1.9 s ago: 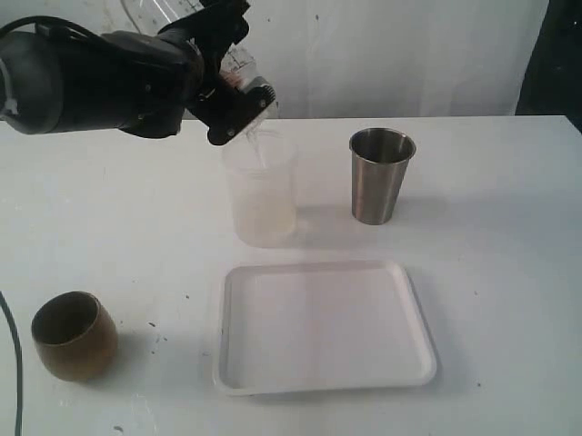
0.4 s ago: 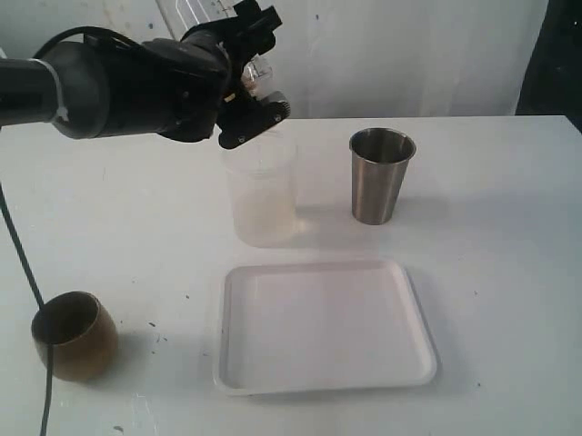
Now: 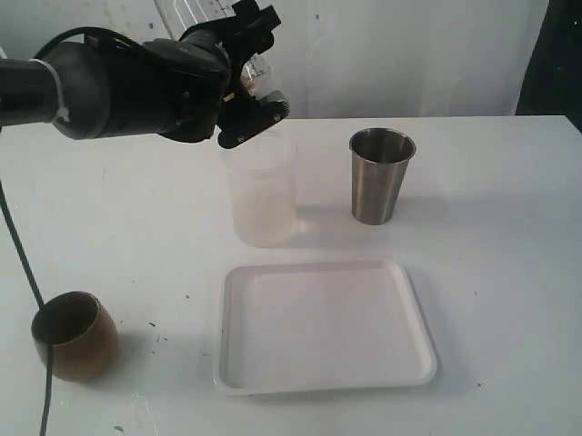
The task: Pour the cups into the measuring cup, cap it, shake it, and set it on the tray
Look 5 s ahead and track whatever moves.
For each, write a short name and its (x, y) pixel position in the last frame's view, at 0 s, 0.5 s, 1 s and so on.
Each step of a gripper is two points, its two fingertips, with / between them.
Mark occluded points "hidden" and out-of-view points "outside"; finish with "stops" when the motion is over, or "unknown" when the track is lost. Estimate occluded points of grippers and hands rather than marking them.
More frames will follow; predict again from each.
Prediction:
clear plastic shaker with coins: (212, 25) (201, 22) (211, 20) (124, 20) (206, 129) (272, 211) (300, 247) (306, 259) stops
robot's left gripper: (248, 24)/(193, 61) (238, 18)/(185, 59) (172, 5)/(201, 76) (97, 10)/(166, 6) (203, 120)/(240, 172) (294, 207)/(326, 263) (308, 231)/(338, 286) (311, 236)/(344, 289) (310, 241)/(342, 299) (225, 281)/(263, 311) (116, 194)/(116, 194)

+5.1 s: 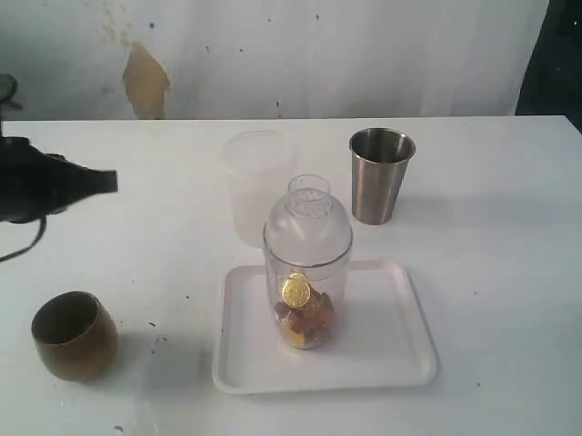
robot's left gripper: (83, 178)/(83, 178) outside outside (7, 127)/(7, 127) outside outside outside outside outside stops

